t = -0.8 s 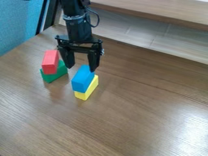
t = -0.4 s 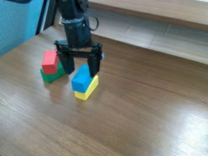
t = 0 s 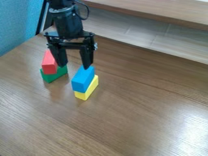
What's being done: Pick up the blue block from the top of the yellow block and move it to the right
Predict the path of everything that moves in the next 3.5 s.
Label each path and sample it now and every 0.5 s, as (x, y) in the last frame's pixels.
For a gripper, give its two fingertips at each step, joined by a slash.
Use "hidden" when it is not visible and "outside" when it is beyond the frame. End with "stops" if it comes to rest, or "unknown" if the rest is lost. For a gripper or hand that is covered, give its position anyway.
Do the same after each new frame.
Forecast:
blue block: (83, 79) (83, 79) (83, 79) (83, 79) (82, 77) (91, 79) (107, 100) (116, 108)
black robot gripper: (62, 66)/(86, 69) (58, 75)/(81, 77) (65, 82)/(89, 85) (70, 88)/(90, 90) (71, 88)/(88, 90) (80, 89)/(97, 93) (97, 108)/(112, 115) (104, 113)/(121, 121)

